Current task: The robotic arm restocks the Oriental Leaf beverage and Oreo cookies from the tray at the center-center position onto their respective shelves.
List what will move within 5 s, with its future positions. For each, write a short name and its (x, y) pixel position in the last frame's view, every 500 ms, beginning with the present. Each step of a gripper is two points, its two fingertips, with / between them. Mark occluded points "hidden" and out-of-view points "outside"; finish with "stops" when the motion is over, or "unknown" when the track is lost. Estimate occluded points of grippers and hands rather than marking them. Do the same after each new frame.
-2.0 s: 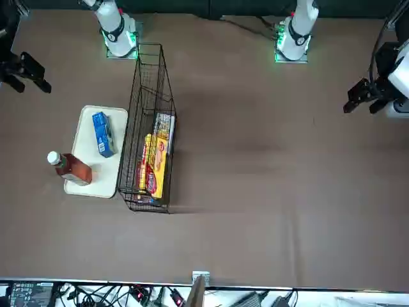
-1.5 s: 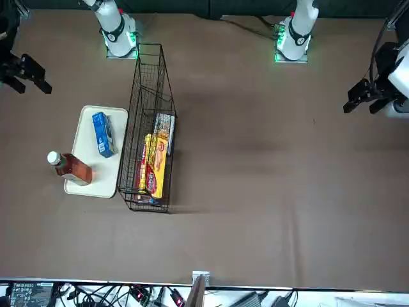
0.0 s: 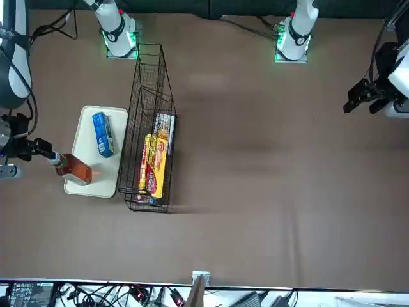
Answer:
left gripper: (54, 157)/(29, 160) (54, 159)/(30, 162) (55, 160)/(33, 162) (61, 161)/(51, 163) (64, 161)/(59, 164) (66, 161)/(61, 165) (67, 158)/(61, 163) stops

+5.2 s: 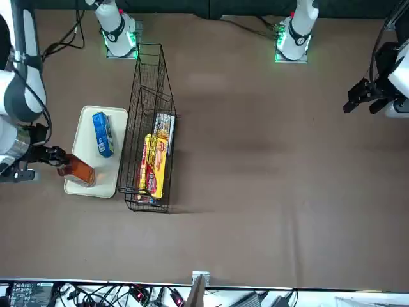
amber tea bottle with white cap: (73, 169) (74, 162) (84, 142) (99, 126) (109, 118) (118, 111) (123, 111) (130, 110) (136, 108) (141, 109) (145, 110)
left gripper: (67, 159)/(64, 163) (63, 149)/(58, 154) (66, 126)/(61, 132) (79, 111)/(75, 118) (90, 103)/(86, 109) (98, 97)/(95, 104) (102, 97)/(100, 104) (111, 97)/(108, 104) (118, 97)/(115, 103) (124, 98)/(122, 104) (130, 99)/(128, 105)

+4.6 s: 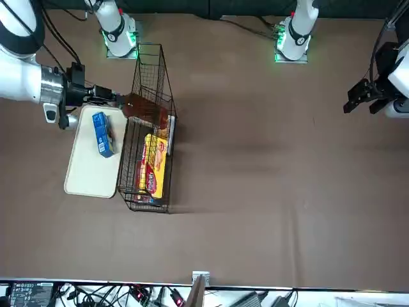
amber tea bottle with white cap: (142, 109) (146, 110) (149, 111) (149, 112) (149, 113) stops
left gripper: (125, 98)/(123, 104) (131, 99)/(129, 105) (135, 100)/(133, 106) (135, 101)/(133, 106) (135, 101)/(133, 106) (132, 103)/(129, 106) (117, 104)/(115, 106) (103, 106)/(97, 109) (95, 112)/(84, 115) (93, 119)/(77, 123) (100, 126)/(85, 131)

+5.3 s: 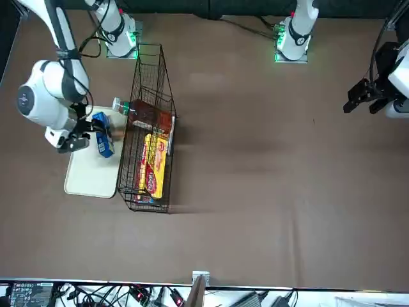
blue Oreo cookie box: (103, 134) (103, 134) (103, 134) (103, 134) (103, 134) (101, 134) (95, 131) (85, 126) (76, 121) (79, 114) (95, 104)
left gripper: (105, 130)/(90, 135) (111, 134)/(96, 138) (111, 134)/(97, 138) (112, 134)/(99, 139) (112, 134)/(100, 139) (109, 134)/(99, 137) (103, 131)/(91, 133) (95, 128)/(81, 127) (87, 124)/(71, 121) (91, 118)/(75, 113) (107, 109)/(92, 104)

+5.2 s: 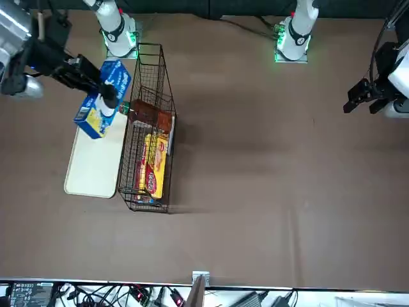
blue Oreo cookie box: (103, 99) (120, 104) (132, 108) (134, 110) (135, 112) (136, 114) (139, 122) (140, 126) stops
left gripper: (116, 104)/(101, 100) (131, 107)/(117, 103) (142, 110)/(128, 106) (145, 113)/(131, 109) (146, 115)/(132, 110) (147, 116)/(133, 112) (147, 115)/(130, 114) (143, 115)/(123, 115) (125, 118)/(104, 116) (89, 113)/(65, 113) (76, 112)/(50, 111)

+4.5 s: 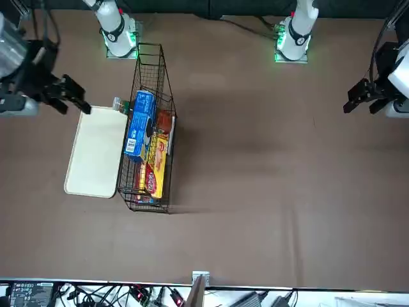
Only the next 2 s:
left gripper: (89, 113)/(65, 113) (76, 112)/(50, 111) (69, 101)/(41, 101) (61, 93)/(34, 93) (55, 90)/(27, 91)

